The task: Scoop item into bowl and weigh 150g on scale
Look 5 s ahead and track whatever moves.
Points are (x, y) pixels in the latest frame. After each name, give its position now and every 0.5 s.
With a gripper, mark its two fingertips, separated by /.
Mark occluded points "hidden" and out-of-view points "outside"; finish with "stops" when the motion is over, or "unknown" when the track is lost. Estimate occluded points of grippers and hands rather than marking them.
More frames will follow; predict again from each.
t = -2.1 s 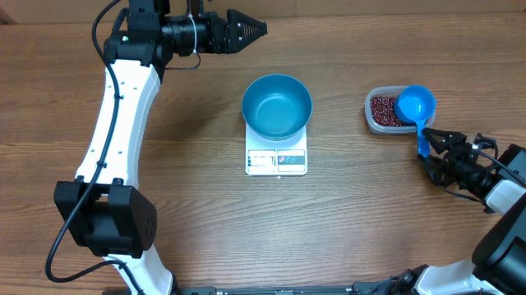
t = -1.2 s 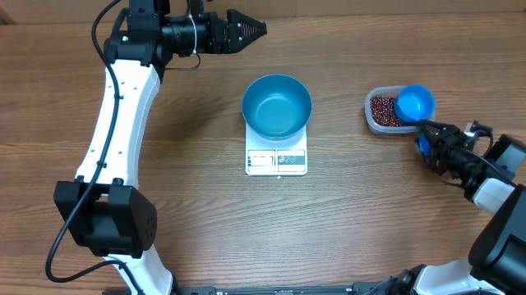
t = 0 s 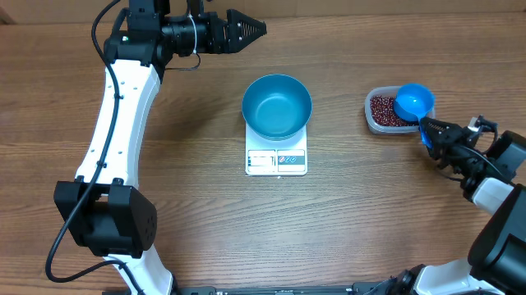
blue measuring scoop: (416, 109) (414, 109) (412, 109) (410, 100) (413, 91) (427, 73) (428, 71) (406, 100) (401, 110) stops
robot's left gripper: (243, 31)/(265, 28) (243, 31)/(265, 29) (242, 32)/(263, 29) (238, 31)/(260, 28) (233, 37)/(257, 35) (230, 38)/(257, 36) (222, 43)/(251, 41) (217, 45)/(248, 44) stops
robot's right gripper: (421, 121)/(420, 125) (415, 116)/(415, 118) (413, 117)/(413, 117) (412, 109)/(412, 109) (413, 102)/(413, 102) (438, 72)/(438, 72) (436, 98)/(436, 98) (411, 111)/(411, 111) (403, 117)/(403, 117) (399, 122)/(406, 122) (399, 122)/(409, 122)

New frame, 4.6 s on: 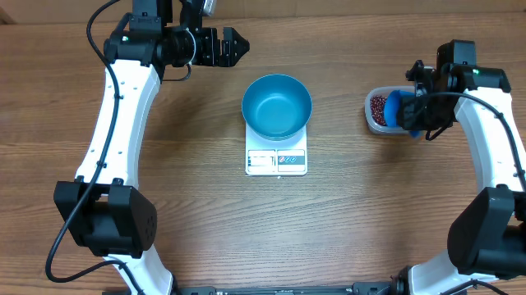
blue measuring scoop: (400, 111) (403, 110) (404, 110) (404, 110) (404, 110) (404, 100) (410, 90) (401, 69) (365, 51) (348, 55) (342, 53)
robot's left gripper: (216, 46)/(248, 46) (216, 46)/(248, 46) (215, 45)/(248, 46) (214, 45)/(247, 47) (214, 45)/(247, 47) (214, 46)/(247, 47) (214, 45)/(247, 48) (237, 30)/(263, 34) (296, 42)/(323, 44) (302, 36)/(331, 40) (299, 39)/(330, 40)
robot's right gripper: (400, 122)/(406, 122) (399, 122)/(411, 122) (418, 121)/(438, 131) (391, 137)/(404, 153) (378, 151)/(382, 157) (386, 139)/(386, 139) (400, 128)/(400, 128) (407, 109)/(407, 109) (378, 98)/(378, 98) (363, 100)/(363, 100) (358, 98)/(358, 98)

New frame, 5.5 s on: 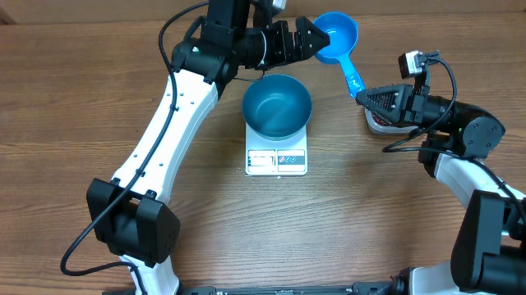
blue measuring scoop: (339, 47) (340, 43) (339, 44) (339, 38) (339, 37) (345, 34) (350, 37) (351, 38) (350, 38) (347, 34) (346, 24)
robot's left gripper: (297, 51)/(327, 40) (311, 53)/(339, 36) (312, 45)/(341, 30) (305, 55)/(334, 38) (338, 64)/(357, 51) (347, 56)/(360, 49) (350, 53)/(359, 47) (344, 66)/(354, 60) (353, 63)/(365, 58) (363, 59)/(363, 59) (351, 33)/(351, 33)
robot's right gripper: (358, 94)/(358, 94) (359, 92)/(359, 92) (357, 91)/(357, 91) (358, 88)/(358, 88) (358, 88)/(358, 88) (358, 88)/(358, 88) (348, 91)/(348, 91) (348, 91)/(348, 91) (348, 91)/(348, 91) (348, 90)/(348, 90) (356, 79)/(346, 84)

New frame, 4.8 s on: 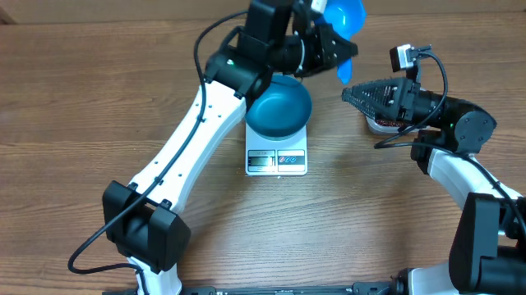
blue measuring scoop: (342, 28) (351, 19) (361, 10) (357, 23) (353, 35) (378, 66) (399, 94) (405, 108) (411, 108) stops
robot's left gripper: (353, 47)/(353, 47) (369, 31)/(369, 31) (379, 31)/(379, 31) (358, 36)/(385, 33) (321, 31)/(350, 29) (287, 36)/(315, 30) (278, 44)/(308, 40) (268, 47)/(300, 45) (265, 48)/(298, 46) stops
robot's right gripper: (354, 88)/(344, 89) (361, 66)/(355, 69) (367, 55)/(366, 55) (365, 58)/(365, 58) (366, 85)/(366, 86) (405, 105)/(405, 105) (399, 130)/(399, 130) (400, 147)/(400, 147) (409, 131)/(422, 147) (420, 135)/(427, 158) (412, 133)/(414, 150)

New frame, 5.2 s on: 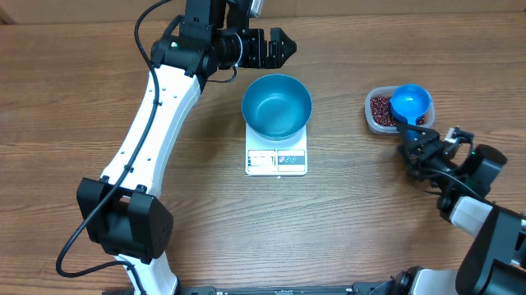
blue measuring scoop: (411, 109) (411, 109) (411, 109) (408, 109) (408, 109) (407, 110) (408, 110) (410, 109) (414, 102) (420, 93) (423, 88)
robot's left gripper: (261, 48)/(295, 47) (261, 50)/(295, 49) (261, 50)/(295, 49) (261, 50)/(295, 49) (261, 50)/(295, 49) (261, 49)/(295, 48) (261, 45)/(295, 45) (261, 45)/(295, 45) (261, 46)/(295, 47) (238, 51)/(269, 52) (248, 113)/(248, 113)
robot's right gripper: (398, 127)/(401, 145) (404, 126)/(406, 138) (408, 122)/(410, 131) (407, 122)/(408, 131) (404, 123)/(405, 130) (399, 124)/(400, 129) (395, 127)/(396, 128) (402, 125)/(403, 127) (397, 122)/(397, 122) (394, 116)/(394, 116) (419, 103)/(419, 103)

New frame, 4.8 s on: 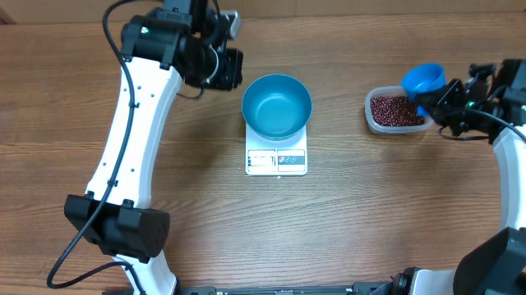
robot's left gripper: (242, 85)/(242, 85) (271, 149)/(271, 149) (283, 158)/(283, 158) (284, 154)/(284, 154) (294, 149)/(294, 149) (288, 153)/(288, 153) (290, 151)/(291, 151) (284, 154)/(284, 154) (282, 158)/(282, 158) (282, 161)/(282, 161) (278, 157)/(279, 157)
robot's right gripper: (419, 97)/(419, 97) (415, 108)/(415, 108) (418, 110)/(418, 110) stops

